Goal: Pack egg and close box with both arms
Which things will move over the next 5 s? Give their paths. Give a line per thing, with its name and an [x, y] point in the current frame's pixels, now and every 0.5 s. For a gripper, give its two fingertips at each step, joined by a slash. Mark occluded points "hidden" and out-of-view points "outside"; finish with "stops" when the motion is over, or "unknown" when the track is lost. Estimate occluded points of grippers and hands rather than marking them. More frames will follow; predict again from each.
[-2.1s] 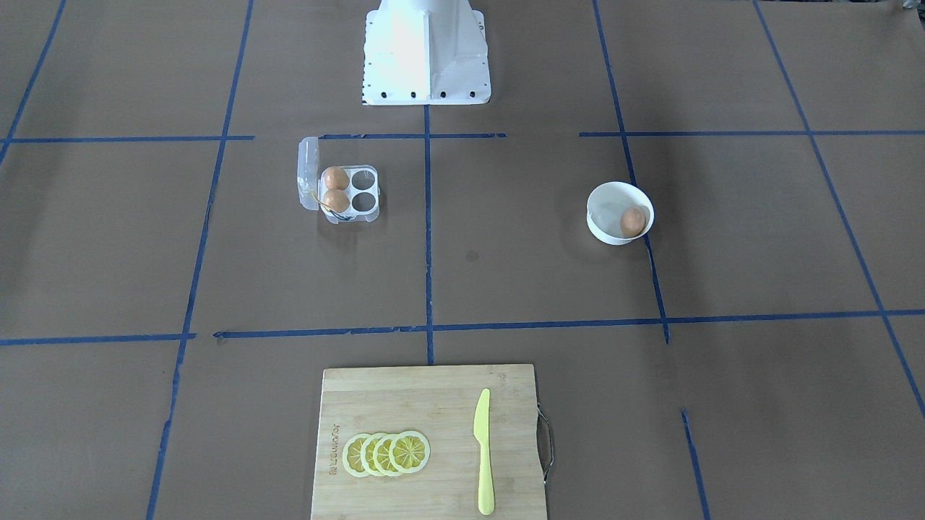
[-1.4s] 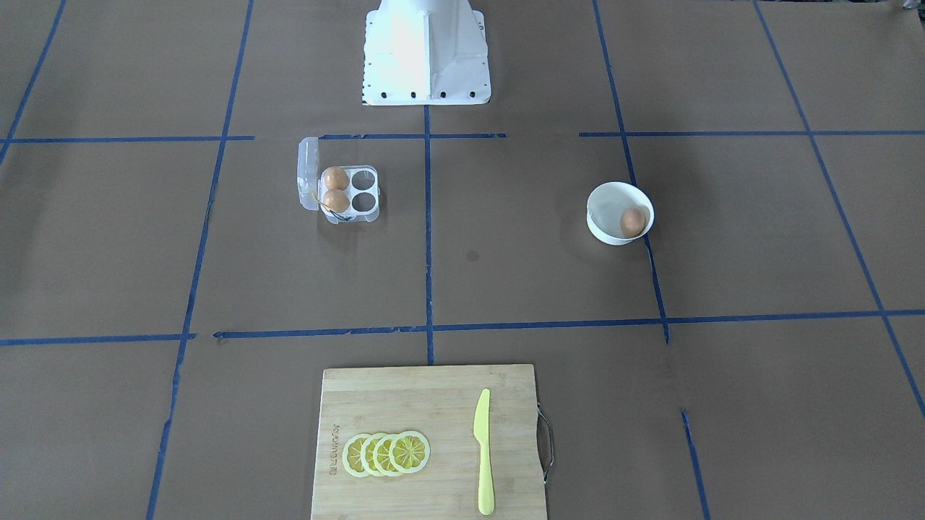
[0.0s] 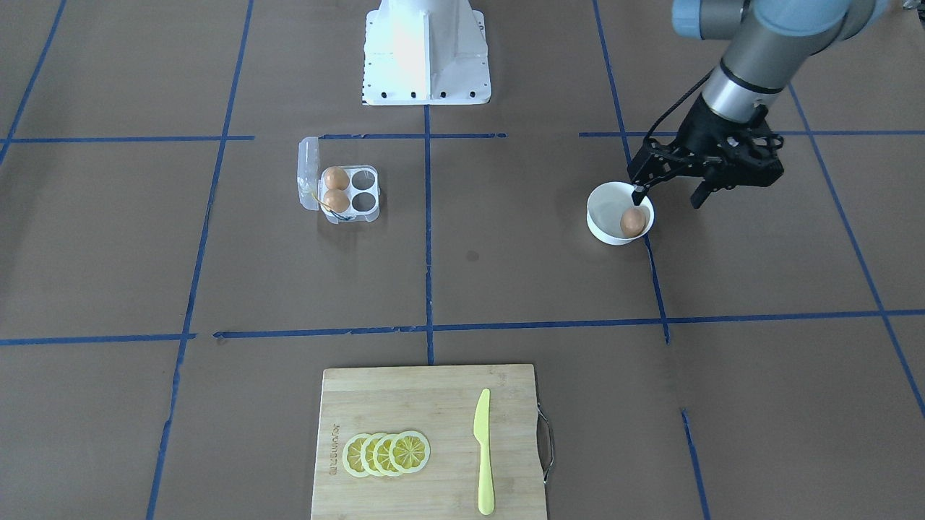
robot's left gripper: [692, 205]/[638, 202] [648, 205]/[601, 210] [649, 210]/[605, 216] [650, 211]/[607, 218] [645, 211]/[605, 217] [651, 211]/[613, 215] [646, 211]/[607, 213] [644, 214]/[605, 217] [640, 216]/[602, 218] [635, 219]/[599, 222] [634, 220]/[599, 222]

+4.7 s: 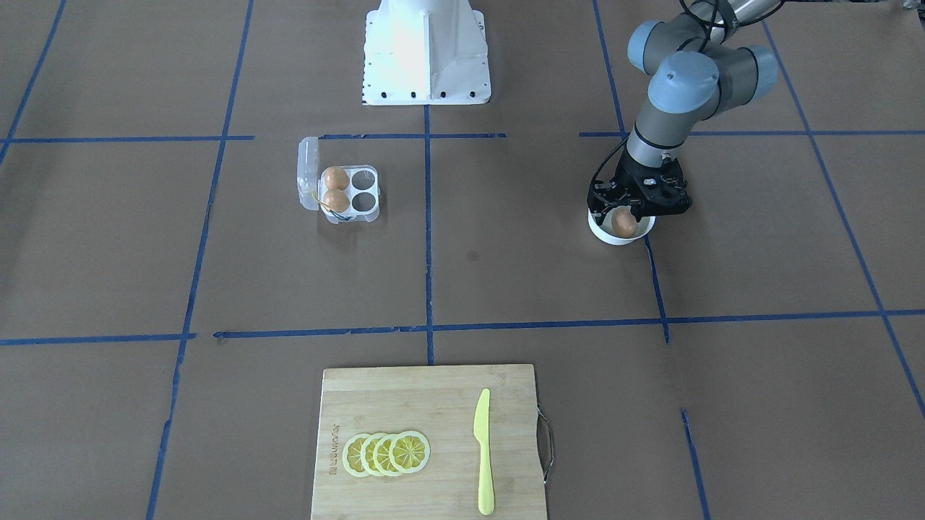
brown egg: [624, 222] [623, 223] [622, 223] [622, 224] [624, 223] [608, 216] [580, 205] [497, 199] [399, 192] [370, 184] [357, 179]
robot's left gripper: [634, 220]/[599, 222] [634, 220]/[600, 223] [632, 221]/[603, 223] [629, 222]/[606, 224] [630, 221]/[608, 222] [636, 209]/[612, 210] [614, 194]/[589, 195] [507, 206]/[481, 199] [410, 198]/[386, 186] [370, 190]/[347, 177] [368, 186]/[345, 174]

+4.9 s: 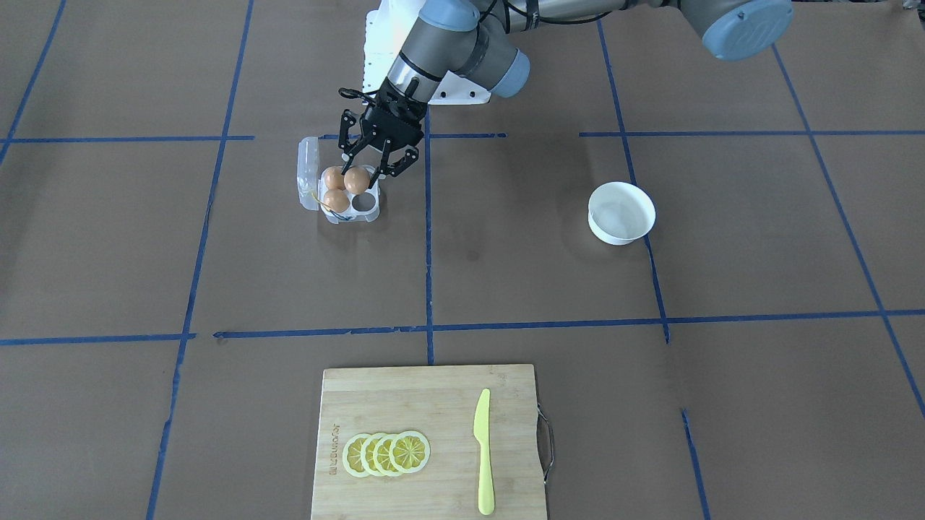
robot's left gripper: [368, 186]/[345, 174] [369, 185]/[340, 169] [377, 186]/[332, 162] [400, 200]/[352, 177] [464, 202]/[411, 182] [572, 210]/[512, 192] [728, 232]/[657, 220] [850, 239]/[766, 226] [894, 245]/[806, 229] [898, 253]/[813, 237] outside/[878, 242]
robot's right gripper: outside outside outside outside outside [142, 218]/[108, 224] [209, 199]/[209, 199] [267, 182]/[267, 182] [338, 172]/[338, 172] [399, 154]/[399, 154] [385, 163]/[351, 175]

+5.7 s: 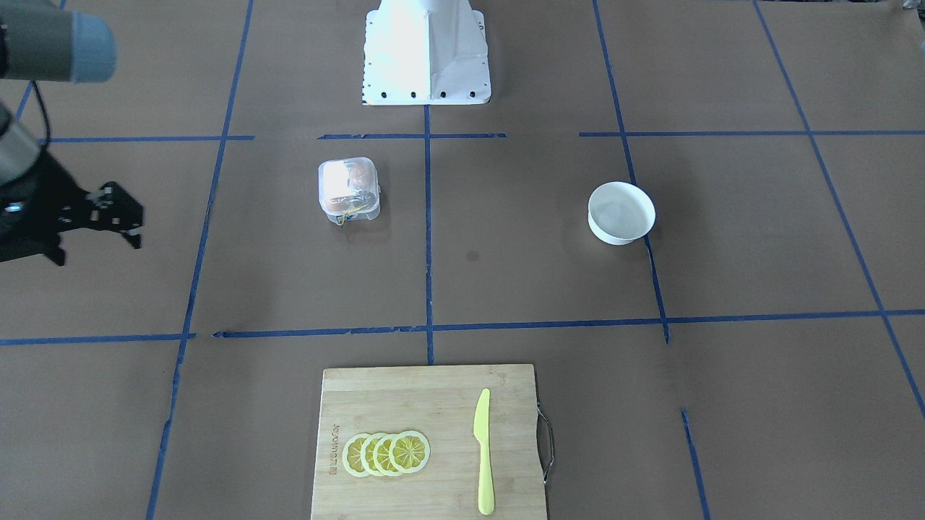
robot's right gripper: [141, 243]/[71, 258] outside outside outside outside outside outside outside stops

